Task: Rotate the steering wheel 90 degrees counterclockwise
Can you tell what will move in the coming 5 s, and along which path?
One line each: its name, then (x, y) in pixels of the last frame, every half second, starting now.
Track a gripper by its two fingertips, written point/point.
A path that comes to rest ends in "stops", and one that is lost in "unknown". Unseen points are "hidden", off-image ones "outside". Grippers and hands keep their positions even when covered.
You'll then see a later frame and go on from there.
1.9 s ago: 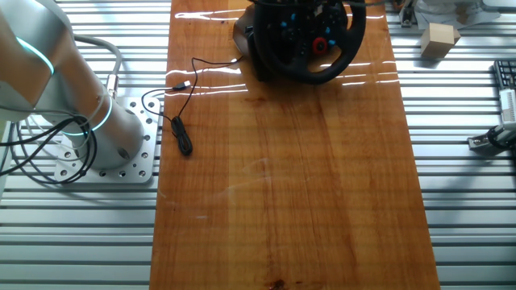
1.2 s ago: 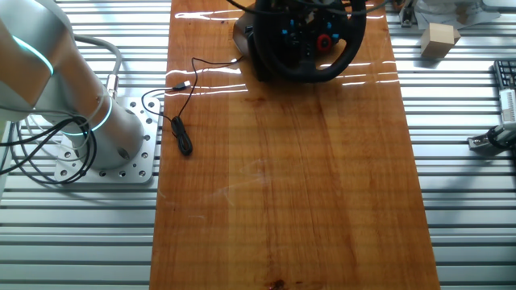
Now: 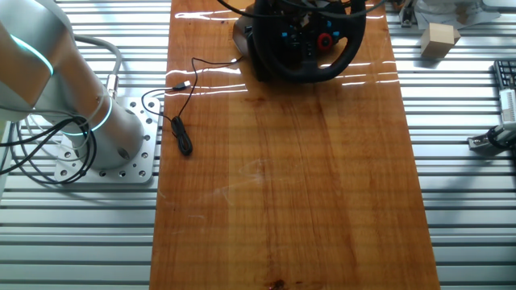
gripper: (271, 13)/(271, 13) (269, 18)/(269, 18) (267, 19)/(267, 19) (267, 19)/(267, 19) (266, 20)/(266, 20) (266, 20)/(266, 20) (266, 20)/(266, 20) (266, 20)/(266, 20) (266, 20)/(266, 20) (267, 22)/(267, 22) (268, 26)/(268, 26)

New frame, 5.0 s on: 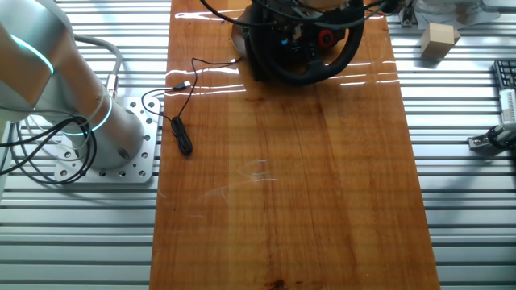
gripper: (268, 26)/(268, 26) (269, 32)/(269, 32) (271, 38)/(271, 38) (274, 45)/(274, 45) (275, 48)/(275, 48) (274, 49)/(274, 49) (274, 52)/(274, 52) (276, 55)/(276, 55) (277, 57)/(277, 57) (279, 59)/(279, 59) (281, 61)/(281, 61)

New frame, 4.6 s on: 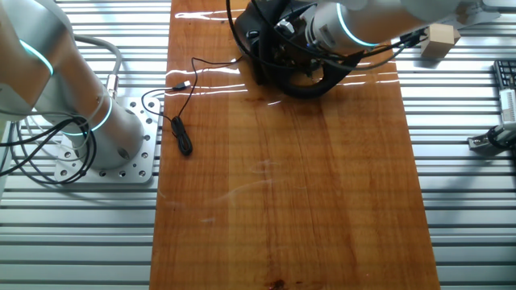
gripper: (279, 60)/(279, 60) (282, 61)/(282, 61) (283, 65)/(283, 65) (287, 68)/(287, 68) (290, 69)/(290, 69) (291, 70)/(291, 70) (291, 74)/(291, 74) (291, 75)/(291, 75) (295, 74)/(295, 74) (301, 71)/(301, 71) (305, 68)/(305, 68)

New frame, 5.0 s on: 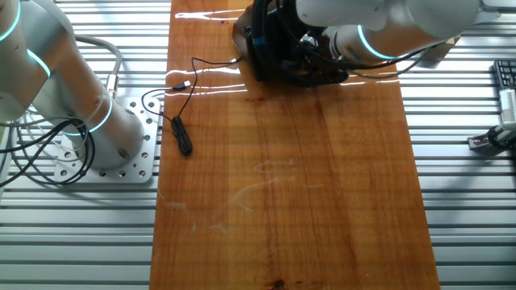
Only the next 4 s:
gripper: (306, 68)/(306, 68) (307, 69)/(307, 69) (307, 70)/(307, 70) (307, 70)/(307, 70) (307, 70)/(307, 70) (307, 70)/(307, 70) (303, 78)/(303, 78) (286, 75)/(286, 75) (267, 76)/(267, 76)

